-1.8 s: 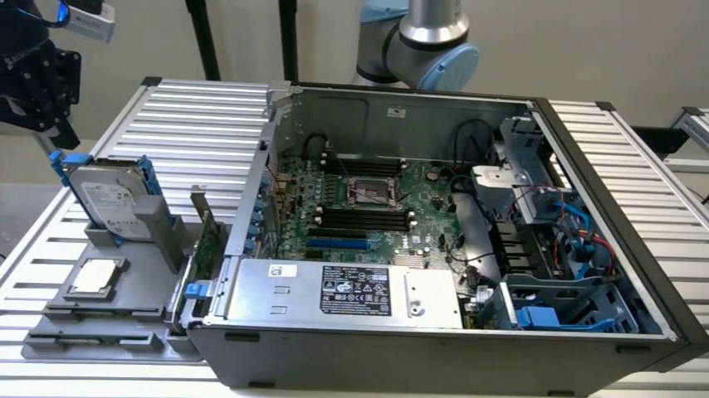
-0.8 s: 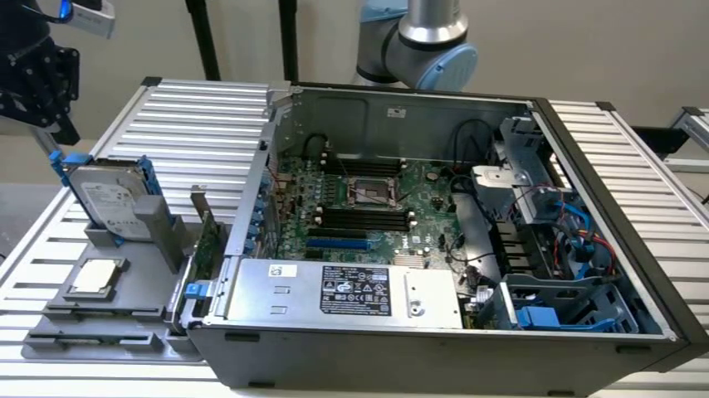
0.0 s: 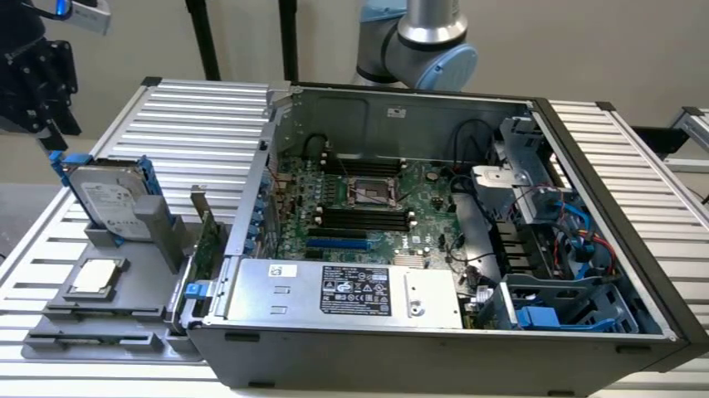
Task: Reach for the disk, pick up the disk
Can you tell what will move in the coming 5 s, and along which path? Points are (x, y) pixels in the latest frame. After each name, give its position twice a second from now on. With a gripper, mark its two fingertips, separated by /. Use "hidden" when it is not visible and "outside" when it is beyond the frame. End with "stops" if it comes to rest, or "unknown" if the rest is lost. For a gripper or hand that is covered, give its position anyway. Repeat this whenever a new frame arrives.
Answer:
gripper: (72, 135)/(61, 147) (76, 132)/(59, 154) (80, 137)/(62, 161) (83, 144)/(66, 167) (87, 150)/(71, 174) (90, 156)/(74, 180) (93, 162)/(77, 185) (95, 165)/(80, 189) stops

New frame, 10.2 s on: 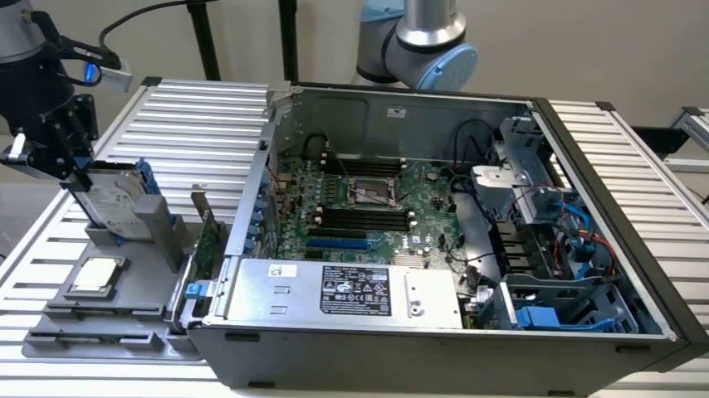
hard disk in blue caddy: (122, 202) (120, 198) (117, 193) (112, 184) (108, 173) (104, 157) (100, 141) (105, 123) (113, 108) (127, 92) (141, 78)
gripper: (92, 176)/(84, 189) (91, 174)/(82, 187) (87, 166)/(78, 178) (80, 153)/(71, 165) (73, 138)/(63, 150) (67, 123)/(56, 135) (64, 106)/(53, 118) (70, 88)/(58, 100) (81, 69)/(70, 80) (94, 49)/(82, 60) (109, 33)/(98, 44)

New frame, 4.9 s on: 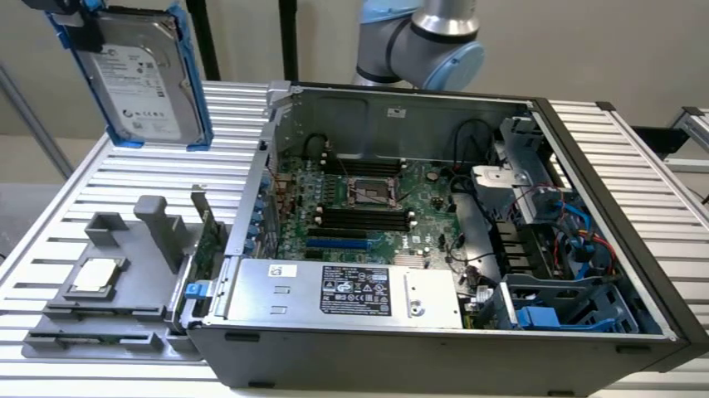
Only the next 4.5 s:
hard disk in blue caddy: (137, 80) (157, 73) (177, 67) (199, 66) (222, 65) (245, 65) (269, 66) (294, 67) (320, 70) (340, 72)
gripper: (105, 36)/(94, 46) (124, 26)/(114, 37) (145, 21)/(136, 31) (168, 19)/(159, 29) (191, 17)/(184, 28) (215, 16)/(208, 27) (239, 17)/(234, 27) (263, 19)/(259, 30) (287, 22)/(285, 32) (312, 24)/(311, 35)

